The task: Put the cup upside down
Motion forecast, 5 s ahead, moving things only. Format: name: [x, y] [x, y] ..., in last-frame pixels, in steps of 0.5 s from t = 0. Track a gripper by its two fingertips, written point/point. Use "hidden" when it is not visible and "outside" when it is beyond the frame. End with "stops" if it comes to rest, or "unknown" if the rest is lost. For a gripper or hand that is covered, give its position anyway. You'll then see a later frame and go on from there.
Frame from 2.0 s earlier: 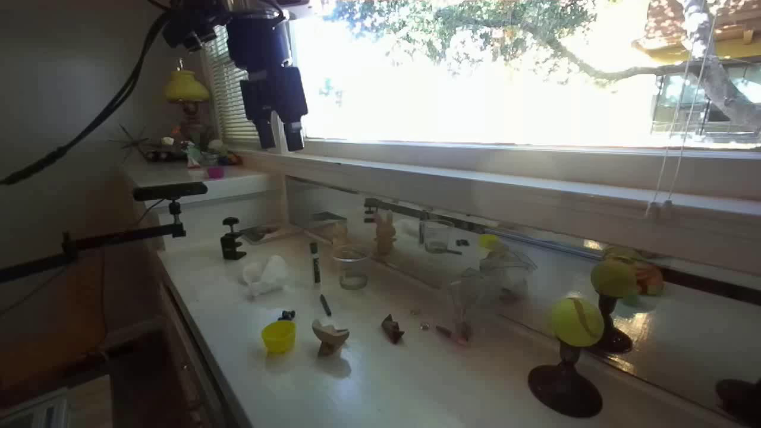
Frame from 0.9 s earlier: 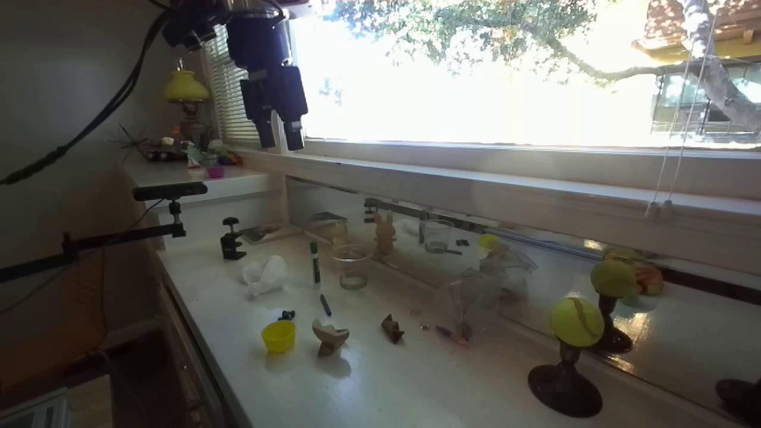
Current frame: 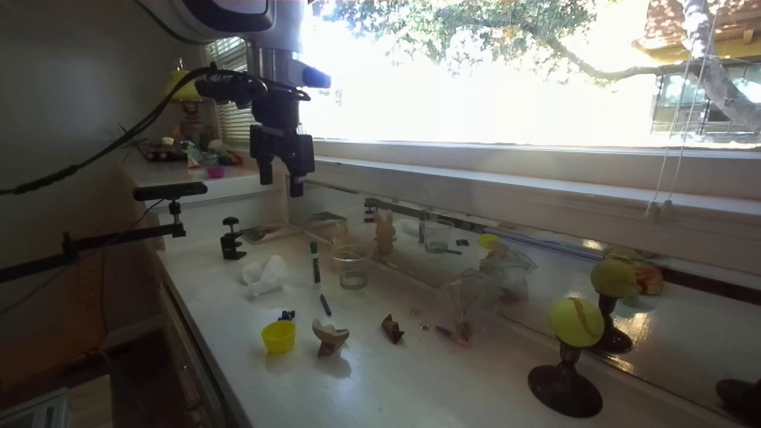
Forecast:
gripper: [296, 196]/[269, 186] [298, 197]/[269, 187] [310, 218]/[276, 210] [311, 246]/[275, 236] [314, 245]/[278, 236] [342, 250]/[307, 242] [359, 259]/[327, 250] [367, 261]/[336, 250] [372, 266]/[342, 254] [375, 270]/[346, 257] [378, 272]/[350, 259]

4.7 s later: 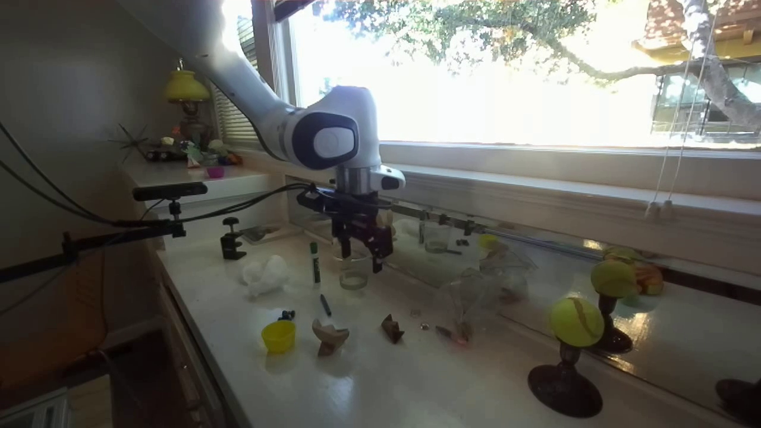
clear plastic cup: [352, 266] [352, 266] [352, 266] [350, 272] [347, 281] [345, 289] [345, 293] [347, 293] [347, 294] [343, 296] [351, 298]
gripper: [376, 271]/[348, 258] [379, 273]/[352, 259] [376, 274]/[356, 262] [370, 273]/[363, 269] [370, 264]/[368, 264] [357, 266]/[355, 266] [357, 270]/[355, 271] [358, 272]/[356, 272] [364, 273]/[352, 276] [373, 267]/[346, 273] [374, 266]/[345, 272]

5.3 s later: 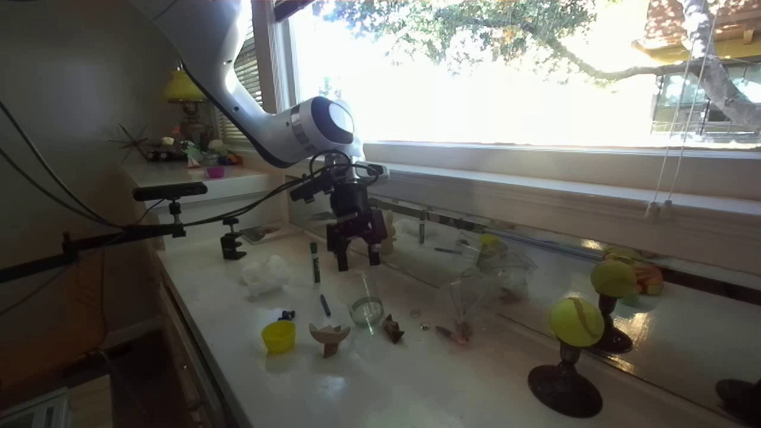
gripper: [374, 265]/[346, 271] [374, 247]/[338, 254] [368, 251]/[330, 259] [381, 254]/[341, 265] [393, 263]/[351, 279] [376, 285]/[333, 302] [381, 287]/[338, 306] [381, 291]/[338, 310] [383, 293]/[341, 311] [379, 300]/[353, 311] [376, 297]/[371, 299]

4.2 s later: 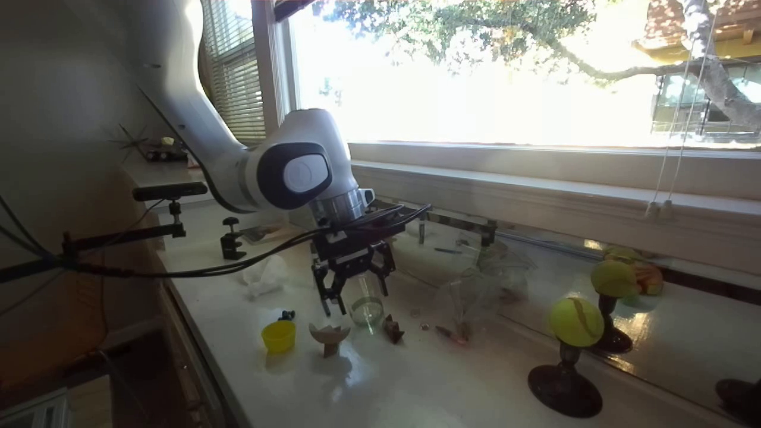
clear plastic cup: [361, 298] [367, 294] [373, 289] [377, 286] [366, 290] [356, 295] [348, 296] [348, 296] [356, 296] [363, 295] [370, 295]
gripper: [383, 294]/[344, 311] [376, 301]/[359, 310] [376, 291]/[375, 291] [386, 277]/[368, 287] [402, 278]/[362, 297] [396, 290]/[354, 307] [389, 296]/[349, 315] [387, 304]/[348, 325] [388, 306]/[349, 328] [390, 309]/[351, 330] [397, 307]/[357, 327]

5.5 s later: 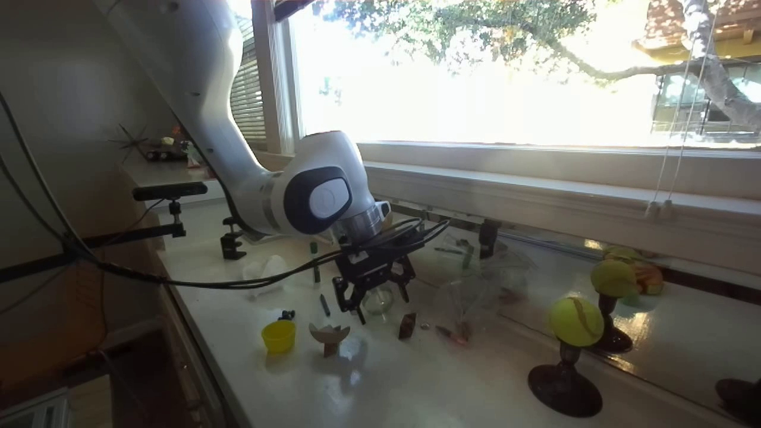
clear plastic cup: [373, 294] [378, 294] [381, 295] [383, 296] [384, 287] [382, 273] [375, 267] [370, 271] [366, 282] [363, 294] [363, 295]
gripper: [403, 301]/[364, 321] [403, 302]/[369, 320] [403, 304]/[372, 320] [401, 307]/[377, 320] [405, 302]/[382, 315] [405, 277]/[381, 293] [395, 263]/[373, 277] [390, 254]/[369, 266] [382, 251]/[361, 262] [384, 245]/[355, 260] [380, 195]/[349, 215]

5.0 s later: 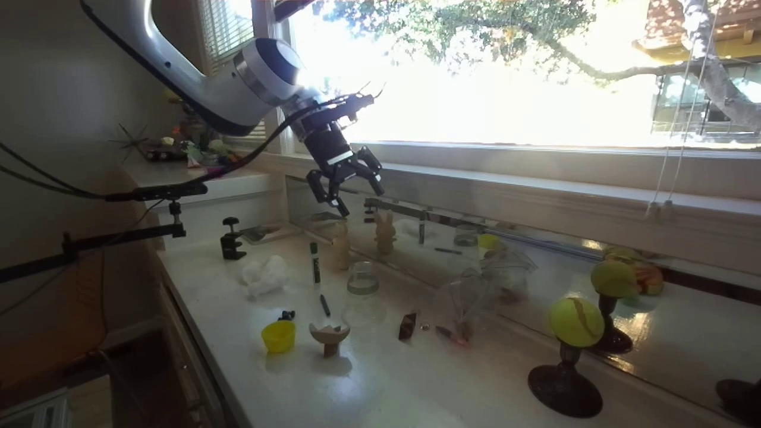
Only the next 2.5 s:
gripper: [380, 195]/[349, 215] [347, 188]/[304, 205] [342, 190]/[297, 207] [335, 199]/[287, 211] [308, 208]/[265, 209] [306, 213]/[265, 212]

